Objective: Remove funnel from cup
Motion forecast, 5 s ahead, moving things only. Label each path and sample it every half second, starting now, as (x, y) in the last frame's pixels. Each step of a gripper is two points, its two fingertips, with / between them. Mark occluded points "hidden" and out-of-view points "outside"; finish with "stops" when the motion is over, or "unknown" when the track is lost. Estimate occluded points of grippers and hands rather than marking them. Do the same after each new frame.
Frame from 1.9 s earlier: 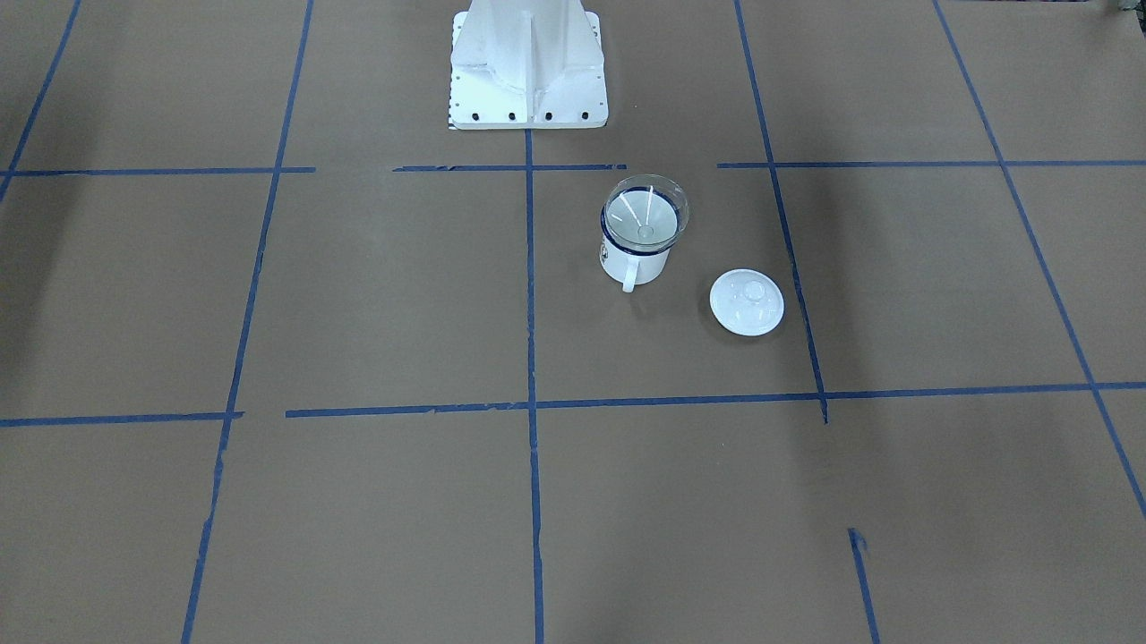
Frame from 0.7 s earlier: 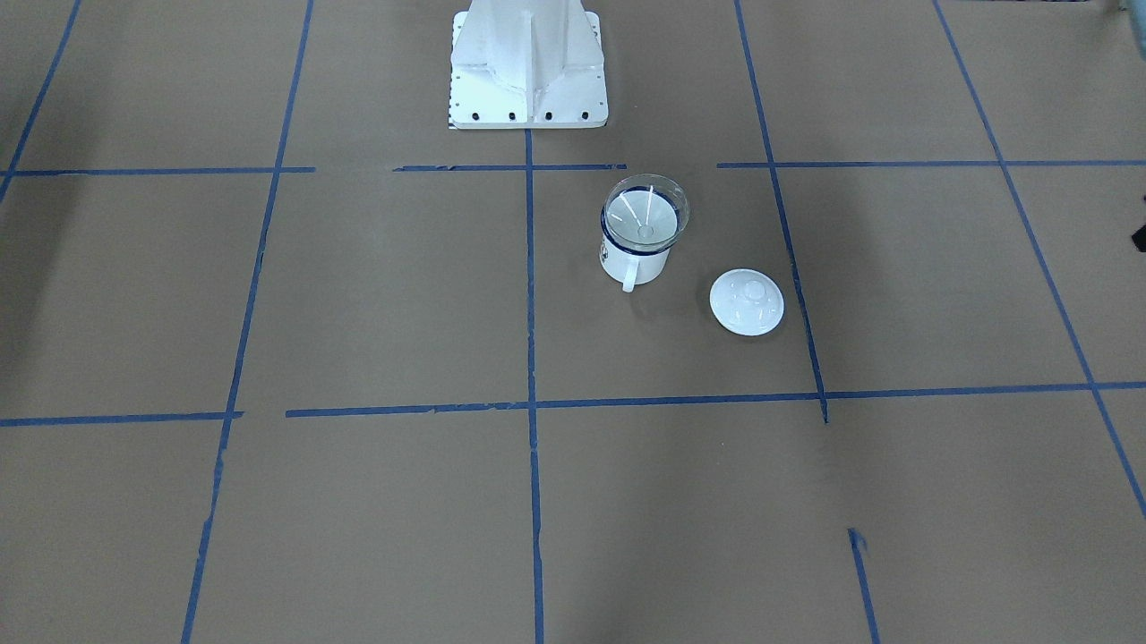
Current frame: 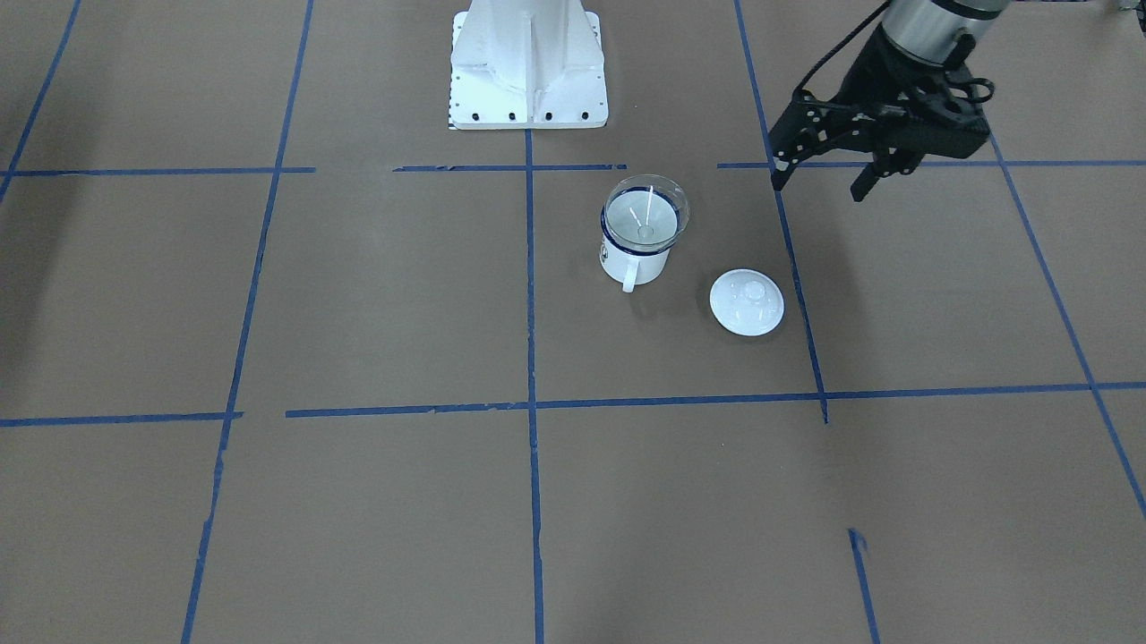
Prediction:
clear plastic funnel: (645, 215) (645, 215) (645, 215) (645, 215) (645, 215) (645, 215) (646, 214) (655, 195) (664, 177) (686, 196) (706, 242)
robot's left gripper: (859, 200)/(785, 189) (754, 174)/(678, 166) (705, 182)/(633, 175) (661, 201)/(594, 199) (641, 212)/(584, 212) (634, 218)/(589, 218) (620, 220)/(601, 220) (610, 214)/(607, 214) (620, 177)/(617, 177) (655, 157)/(651, 157) (666, 255)/(663, 255)

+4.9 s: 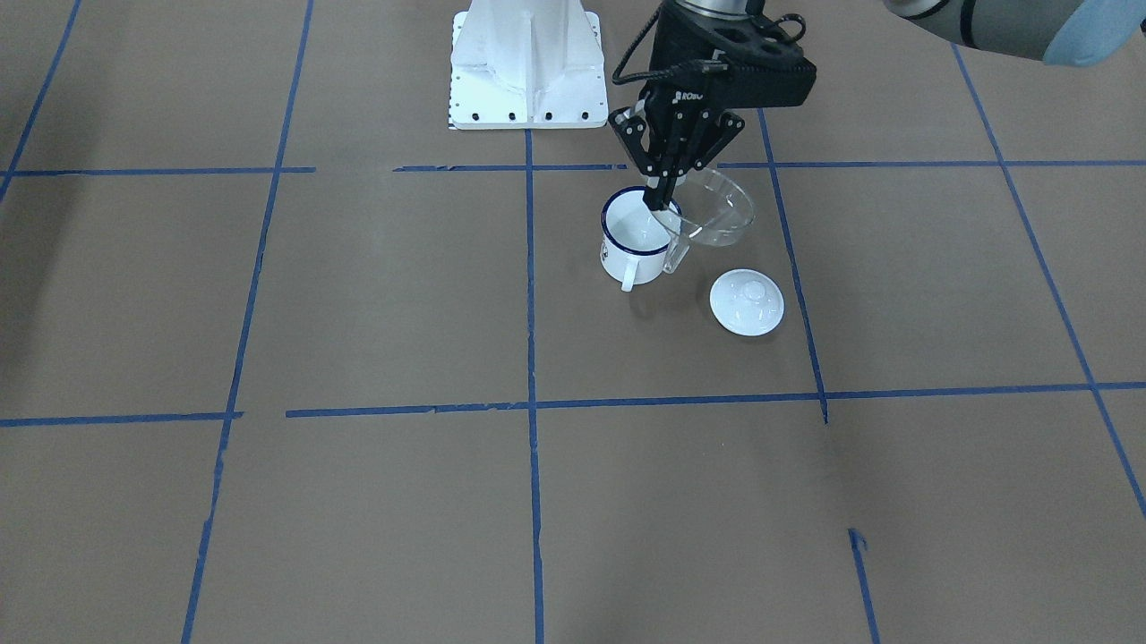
clear plastic funnel: (704, 213) (715, 332) (725, 446) (725, 464) stops
robot's left gripper: (660, 224)/(657, 224) (686, 354)/(684, 355) (728, 446)/(727, 447) (732, 464)/(732, 465) (725, 469)/(725, 470) (724, 456)/(719, 470) (727, 425)/(701, 440) (740, 358)/(693, 370) (770, 319)/(712, 326) (789, 304)/(730, 309) (790, 301)/(731, 307)

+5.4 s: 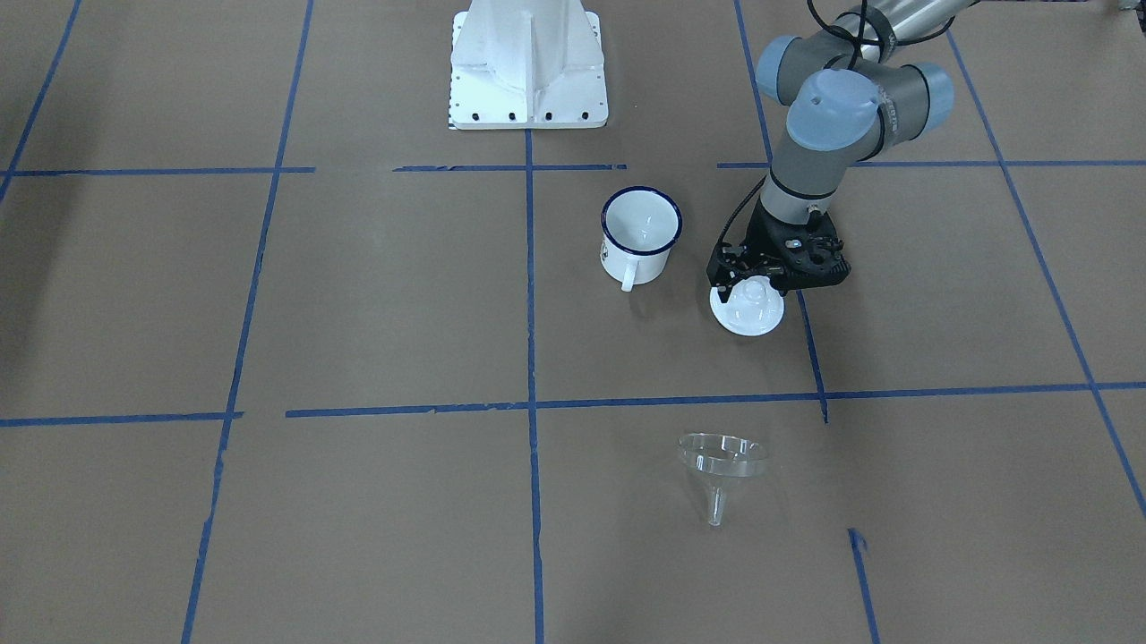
white round lid: (747, 302) (747, 302) (747, 302) (749, 302) (750, 302) (751, 300) (752, 297) (760, 284) (736, 243) (701, 215) (673, 212)
robot's left gripper: (780, 293)/(725, 299) (771, 292)/(724, 296) (767, 293)/(732, 296) (771, 294)/(736, 296) (775, 296)/(739, 298) (773, 297)/(742, 298) (771, 295)/(748, 297) (778, 278)/(754, 280) (775, 226)/(748, 229) (695, 201)/(670, 206) (664, 196)/(640, 201)

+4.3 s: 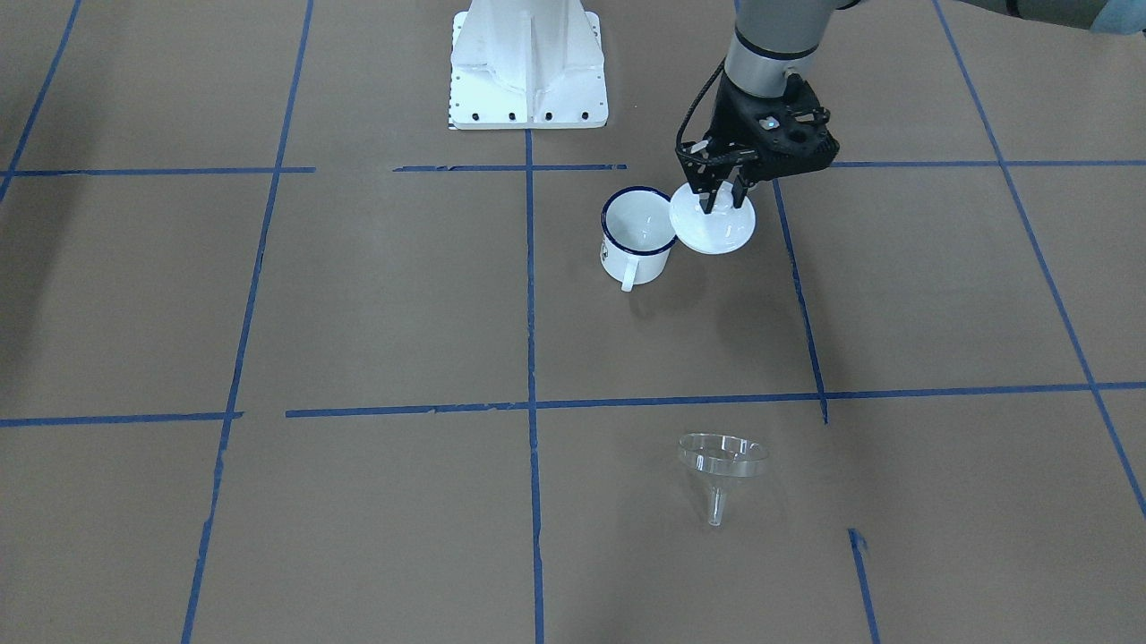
white round lid: (711, 216) (683, 213) (655, 209) (641, 209) (640, 213) (639, 216) (639, 216) (640, 218) (643, 220) stops
robot's left gripper: (726, 204)/(701, 208) (668, 197)/(644, 203) (659, 195)/(636, 201) (659, 197)/(636, 203) (659, 198)/(636, 204) (657, 204)/(634, 210) (658, 203)/(635, 209) (658, 204)/(635, 209) (661, 207)/(637, 212) stops

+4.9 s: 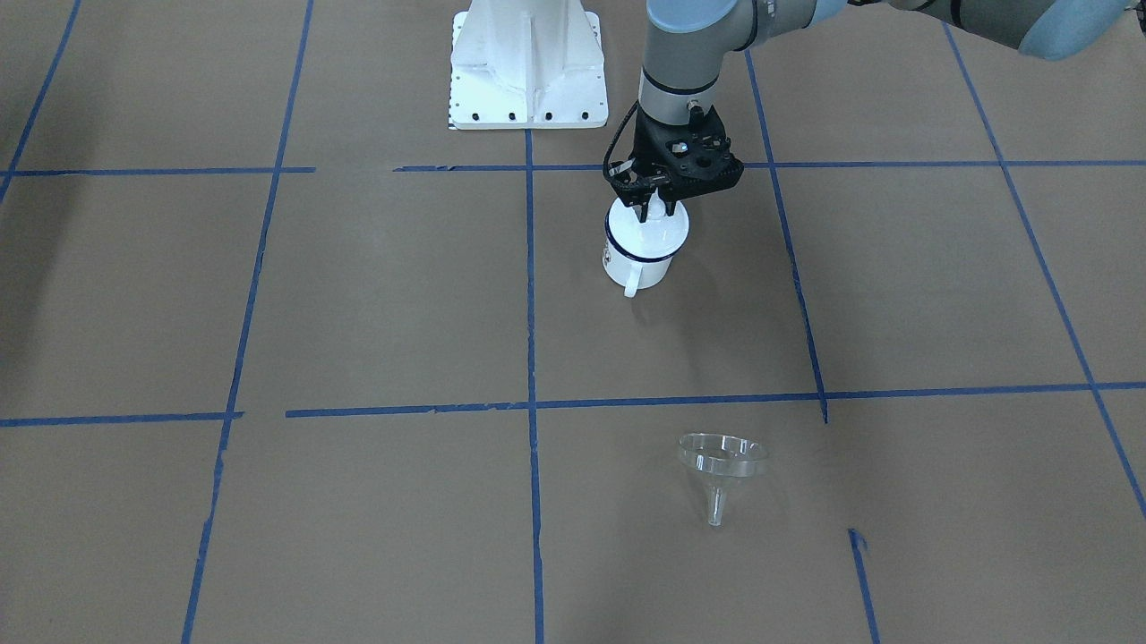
robot's left gripper: (667, 213)/(644, 218) (676, 209)/(636, 219) (687, 202)/(625, 216) (682, 214)/(620, 227) (683, 224)/(622, 236) (685, 226)/(624, 237) (682, 230)/(621, 239) (682, 229)/(621, 239) (727, 260)/(658, 263) (897, 315)/(815, 313) (1128, 318)/(1041, 314)

